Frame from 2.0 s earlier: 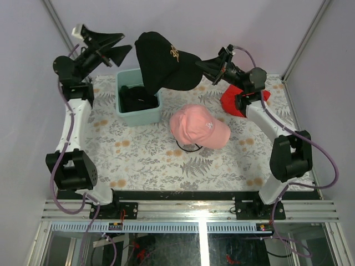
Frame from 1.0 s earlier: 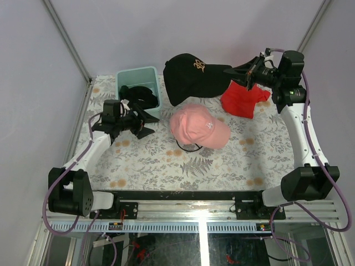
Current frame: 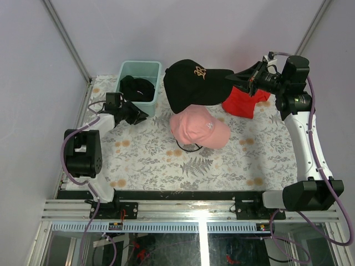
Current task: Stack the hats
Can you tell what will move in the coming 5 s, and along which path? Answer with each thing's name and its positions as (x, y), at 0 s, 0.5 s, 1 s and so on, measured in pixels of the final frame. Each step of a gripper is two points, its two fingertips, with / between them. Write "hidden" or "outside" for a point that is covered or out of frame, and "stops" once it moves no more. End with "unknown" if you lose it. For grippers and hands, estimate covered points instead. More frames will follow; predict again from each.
black cap with gold logo: (194, 85) (194, 84) (190, 91) (184, 101) (183, 110) (188, 117) (191, 117) (190, 106) (192, 100) (199, 112) (203, 116)
pink cap: (199, 127) (199, 127) (199, 127) (199, 127) (199, 128) (205, 130) (207, 130) (206, 124) (204, 125) (204, 126) (203, 128)
robot's left gripper: (146, 118)/(148, 115) (158, 132)/(163, 125) (167, 134)/(172, 126) (170, 134)/(174, 126) (170, 135)/(174, 127) (170, 135)/(175, 126) (171, 134)/(175, 126) (173, 146)/(178, 138) (176, 140)/(180, 132) (176, 140)/(181, 132) (173, 138)/(177, 130)
robot's right gripper: (226, 78)/(226, 78) (225, 77)/(225, 77) (222, 81)/(222, 81) (209, 93)/(209, 93) (206, 103)/(206, 103) (214, 110)/(214, 110) (216, 109)/(216, 109) (215, 98)/(215, 98) (218, 94)/(218, 94) (225, 111)/(225, 111) (229, 117)/(229, 117)

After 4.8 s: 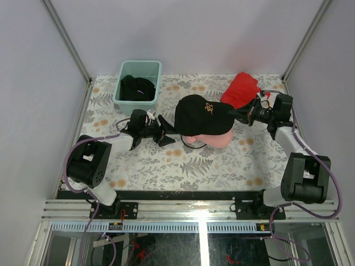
black cap with gold logo: (203, 116) (204, 117) (204, 118) (204, 120) (203, 122) (201, 125) (200, 126) (199, 126) (198, 126) (197, 125) (196, 124)
pink cap: (204, 127) (203, 128) (203, 128) (202, 129) (201, 129) (199, 131) (197, 131) (196, 130) (196, 130) (196, 129) (195, 127)
black wire hat stand: (195, 135) (194, 135) (193, 136) (193, 136) (192, 136) (191, 137) (190, 138) (188, 140) (187, 141) stops
robot's left gripper: (176, 140)/(181, 132) (165, 132)/(168, 123) (174, 127)/(178, 119) (174, 127)/(180, 120) (174, 134)/(180, 127) (173, 133)/(180, 127) (172, 135)/(178, 129) (169, 140)/(174, 134) (169, 142)/(172, 138) stops
robot's right gripper: (228, 113)/(228, 113) (229, 118)/(229, 118) (229, 118)/(229, 118) (229, 117)/(229, 117) (228, 122)/(228, 122) (226, 133)/(226, 135) (224, 133)/(227, 140) (231, 128)/(233, 142) (232, 132)/(228, 146) (228, 129)/(223, 143) (221, 124)/(216, 137)

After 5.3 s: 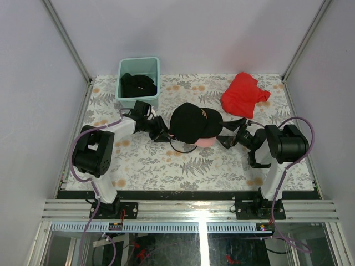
black cap with gold logo: (195, 123) (193, 122) (193, 121) (193, 120) (194, 120) (194, 120) (194, 120) (194, 120) (195, 120) (187, 119) (172, 118)
pink cap: (194, 126) (193, 125) (195, 125) (195, 124) (195, 124) (195, 124) (195, 124) (195, 124) (197, 124) (189, 124) (175, 124)
black wire hat stand: (184, 140) (182, 139) (181, 138) (181, 137) (181, 137) (181, 137) (181, 137) (181, 137) (181, 137) (176, 137) (163, 135)
robot's left gripper: (170, 140)/(173, 137) (169, 139)/(172, 137) (161, 135)/(167, 129) (157, 131)/(163, 124) (160, 133)/(168, 127) (156, 143)/(163, 137) (161, 135)/(169, 127) (168, 134)/(177, 127) (166, 132)/(169, 130) (151, 128)/(153, 126) (153, 129)/(158, 126)
robot's right gripper: (219, 123)/(215, 135) (219, 127)/(219, 128) (223, 125)/(223, 126) (224, 122)/(224, 122) (224, 123)/(224, 123) (224, 121)/(224, 122) (224, 121)/(224, 122) (224, 121)/(224, 122) (227, 121)/(227, 122) (233, 124)/(233, 124) (225, 123)/(228, 129)

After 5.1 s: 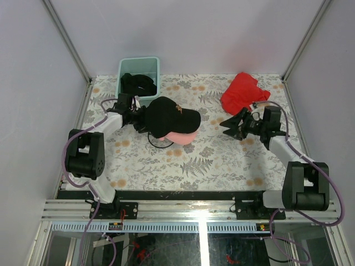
black cap with gold logo: (170, 117) (170, 118) (170, 118) (169, 117) (167, 116) (166, 114) (176, 119) (188, 119) stops
pink cap: (172, 124) (172, 124) (173, 123) (173, 122) (172, 120) (172, 120) (183, 124) (193, 124) stops
black wire hat stand: (161, 135) (161, 135) (162, 135) (162, 135) (162, 135) (161, 136) (169, 138) (178, 136) stops
robot's left gripper: (153, 130)/(158, 126) (153, 134)/(157, 131) (153, 137)/(157, 135) (154, 138)/(157, 136) (152, 135)/(155, 134) (142, 123)/(148, 118) (143, 127)/(149, 122) (144, 128)/(150, 123) (145, 129)/(150, 124) (137, 111)/(144, 103) (126, 88)/(135, 80)
robot's right gripper: (220, 124)/(223, 131) (201, 123)/(204, 134) (198, 118)/(199, 131) (194, 111)/(192, 124) (190, 111)/(190, 111) (188, 107)/(188, 107) (202, 108)/(202, 109) (211, 114)/(214, 119) (216, 121)/(223, 128) (222, 121)/(232, 127) (225, 114)/(237, 120)

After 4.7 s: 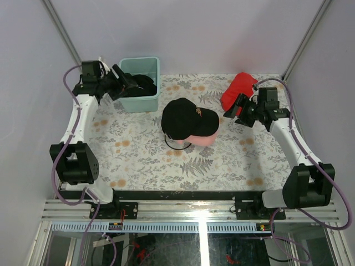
black cap with white NY logo: (138, 86) (138, 86) (137, 86) (137, 86) (137, 86) (138, 86) (139, 75) (139, 65) (155, 69) (157, 73) (159, 69)
robot's left gripper: (127, 93)/(136, 84) (125, 92)/(136, 83) (123, 91)/(136, 83) (126, 91)/(139, 83) (130, 93)/(139, 89) (135, 90)/(136, 90) (132, 66)/(132, 66) (131, 61)/(131, 60) (147, 61)/(148, 60) (150, 64)/(150, 63) (150, 61)/(150, 60)
robot's right gripper: (224, 115)/(235, 121) (226, 114)/(237, 120) (226, 114)/(238, 119) (227, 113)/(238, 119) (228, 112)/(239, 118) (228, 113)/(239, 120) (226, 115)/(237, 122) (223, 86)/(232, 92) (169, 87)/(178, 95) (164, 80)/(172, 90) (164, 82)/(171, 91)

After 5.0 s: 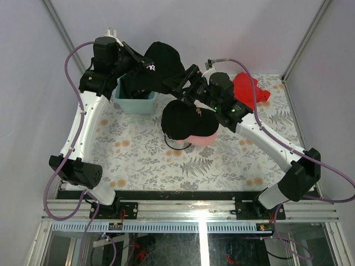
black cap with white NY logo: (159, 69) (164, 72) (190, 61) (192, 53) (190, 55) (180, 63) (166, 55) (157, 52) (155, 56) (155, 58) (155, 64)
robot's left gripper: (150, 61)/(150, 60) (153, 64)/(153, 63) (143, 69)/(150, 60) (158, 85)/(157, 72) (164, 74)/(158, 61) (168, 59)/(167, 58) (165, 52)/(165, 51) (160, 54)/(161, 53) (159, 57)/(159, 57) (159, 62)/(159, 61) (158, 64)/(158, 63)
robot's right gripper: (164, 82)/(171, 91) (161, 78)/(166, 86) (183, 71)/(183, 71) (195, 61)/(195, 61) (195, 63)/(195, 63) (188, 72)/(188, 72) (195, 76)/(192, 89) (182, 85)/(180, 99) (180, 81)/(178, 91) (179, 82)/(178, 89) (179, 81)/(179, 83)

